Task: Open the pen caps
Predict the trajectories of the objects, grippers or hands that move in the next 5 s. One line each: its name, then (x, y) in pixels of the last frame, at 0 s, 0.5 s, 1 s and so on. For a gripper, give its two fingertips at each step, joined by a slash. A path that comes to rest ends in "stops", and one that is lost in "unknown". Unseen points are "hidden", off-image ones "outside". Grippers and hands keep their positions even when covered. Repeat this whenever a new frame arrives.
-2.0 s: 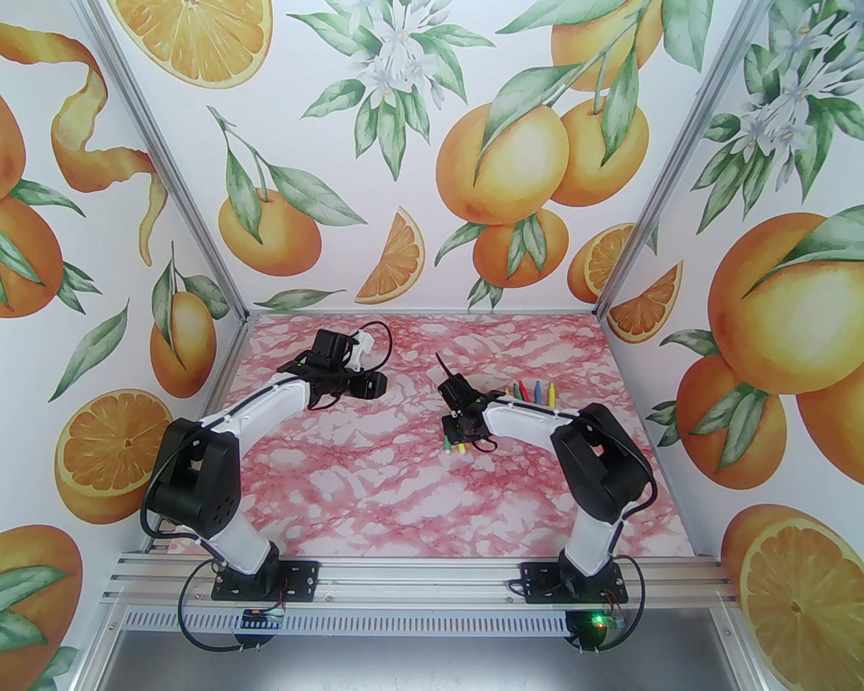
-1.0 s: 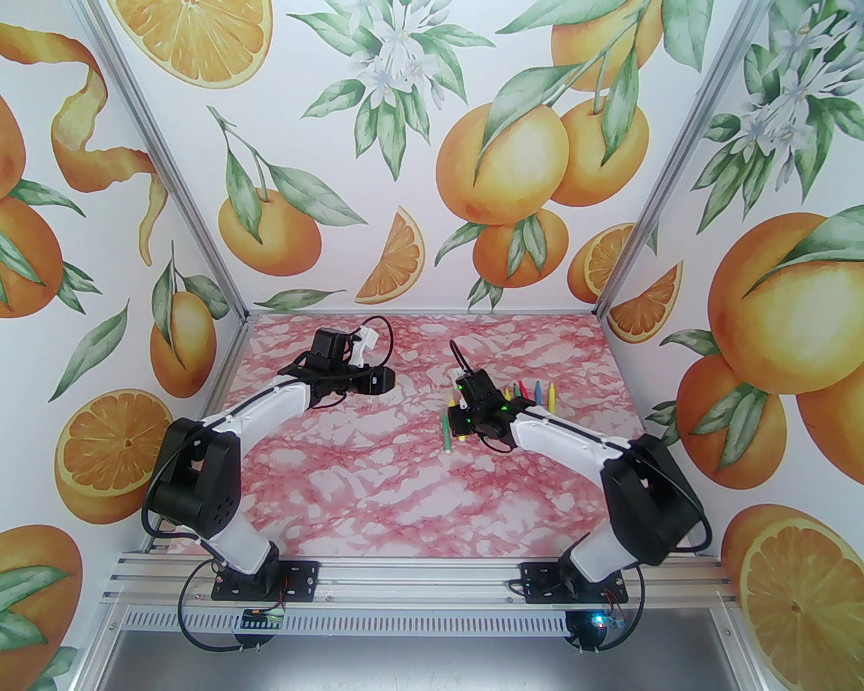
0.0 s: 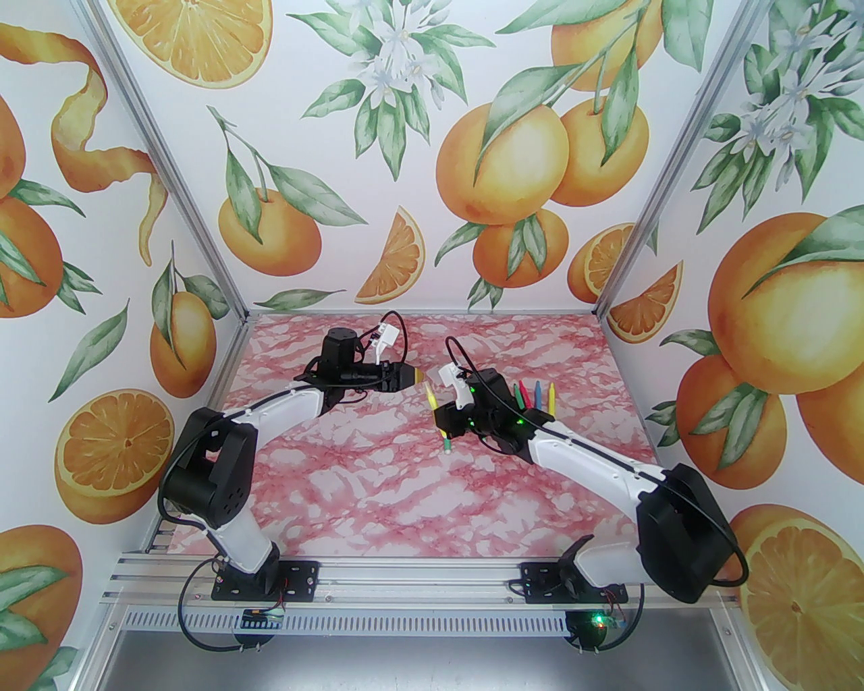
yellow highlighter pen: (435, 409) (434, 410) (433, 410) (433, 410) (432, 409) (433, 409) (438, 417) (450, 431) (465, 416) (471, 422) (473, 425)
left gripper: (424, 378)/(423, 370) (428, 382)/(427, 375) (430, 384)/(429, 380) (432, 386)/(431, 383) (432, 386)/(431, 383) (432, 386)/(431, 383) (430, 382)/(429, 379) (410, 366)/(410, 363) (391, 392)/(391, 389) (387, 402)/(388, 399) (389, 406)/(392, 400)
right gripper: (436, 418)/(443, 417) (434, 418)/(441, 417) (433, 418)/(440, 417) (433, 418)/(440, 417) (429, 416)/(436, 414) (431, 416)/(437, 414) (436, 424)/(442, 423) (449, 439)/(456, 438) (463, 426)/(471, 425) (467, 430)/(476, 429) (467, 432)/(477, 432)

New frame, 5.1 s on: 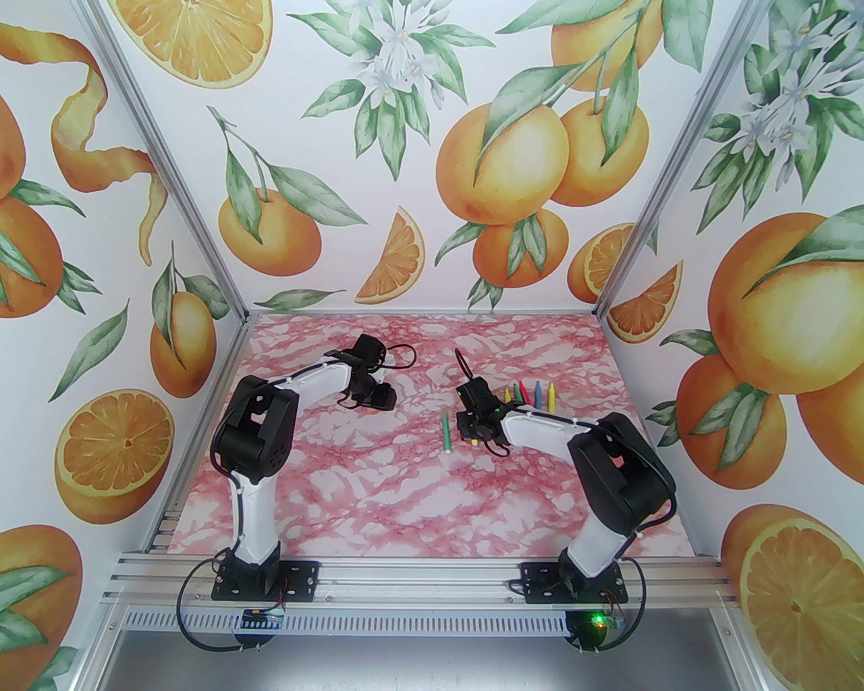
green highlighter pen: (445, 430) (445, 430) (445, 430) (445, 430) (445, 430) (445, 430) (443, 427) (436, 417) (430, 411) stops
left gripper: (390, 406)/(393, 399) (388, 401)/(389, 392) (385, 395)/(386, 385) (382, 391)/(382, 381) (380, 391)/(380, 381) (379, 391)/(379, 380) (384, 388)/(384, 378) (393, 382)/(393, 373) (403, 381)/(403, 372) (414, 382)/(412, 375) (421, 384)/(420, 378)
right gripper: (467, 432)/(477, 432) (458, 430)/(470, 430) (449, 428)/(464, 428) (443, 429)/(459, 429) (441, 434)/(455, 434) (441, 437)/(451, 437) (440, 433)/(448, 433) (435, 426)/(443, 425) (431, 421)/(438, 419) stops

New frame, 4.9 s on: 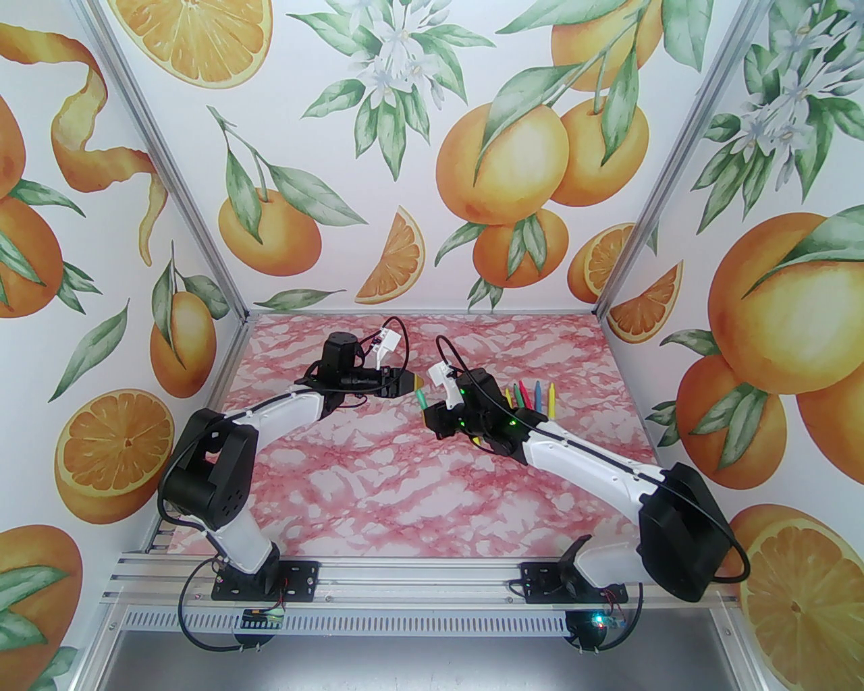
green highlighter pen: (425, 406) (424, 409) (423, 408) (423, 407) (423, 407) (425, 409) (428, 414) (435, 435) (448, 426) (459, 413) (461, 418)
left gripper: (421, 385)/(420, 378) (423, 383)/(421, 379) (423, 381)/(421, 379) (423, 380)/(421, 377) (423, 379)/(421, 377) (423, 380)/(422, 378) (424, 383)/(423, 381) (406, 363)/(406, 360) (396, 360)/(396, 358) (394, 378)/(394, 375) (400, 395)/(401, 392)
right gripper: (427, 417)/(433, 416) (425, 420)/(432, 418) (424, 419)/(431, 418) (422, 418)/(429, 417) (422, 419)/(428, 418) (424, 421)/(431, 420) (428, 425)/(435, 422) (437, 446)/(444, 443) (448, 437)/(455, 435) (457, 424)/(465, 423) (459, 427)/(467, 427)

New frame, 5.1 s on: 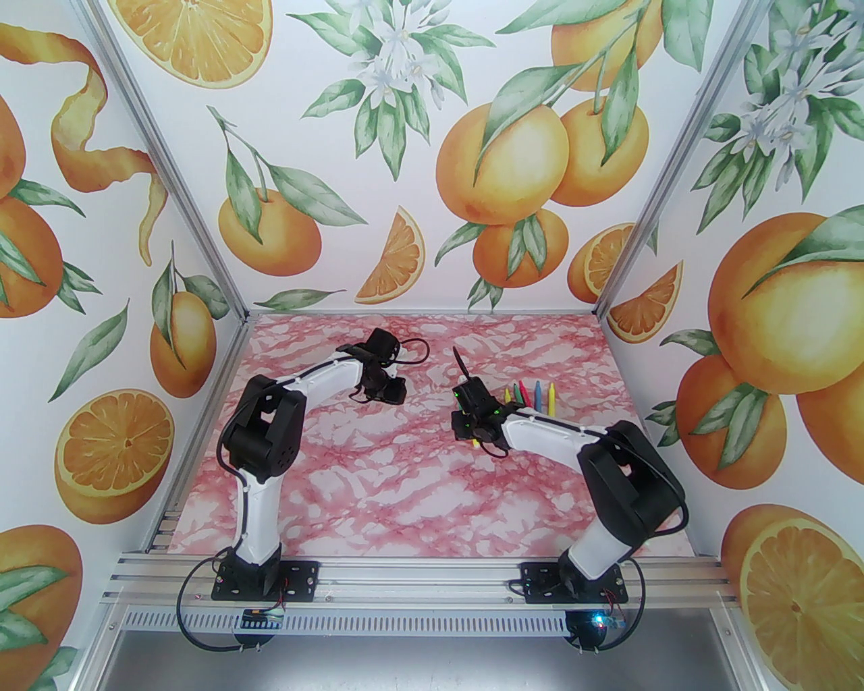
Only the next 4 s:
left gripper: (401, 398)/(402, 395) (402, 403)/(403, 400) (402, 405)/(404, 402) (405, 404)/(408, 396) (392, 396)/(396, 386) (364, 391)/(363, 382) (346, 390)/(334, 385) (327, 389)/(306, 388) (316, 389)/(289, 390)
right gripper: (459, 428)/(467, 428) (458, 429)/(466, 429) (459, 430)/(467, 430) (457, 430)/(469, 430) (453, 424)/(471, 424) (461, 412)/(484, 413) (485, 406)/(519, 409) (510, 400)/(555, 406) (525, 397)/(576, 404)

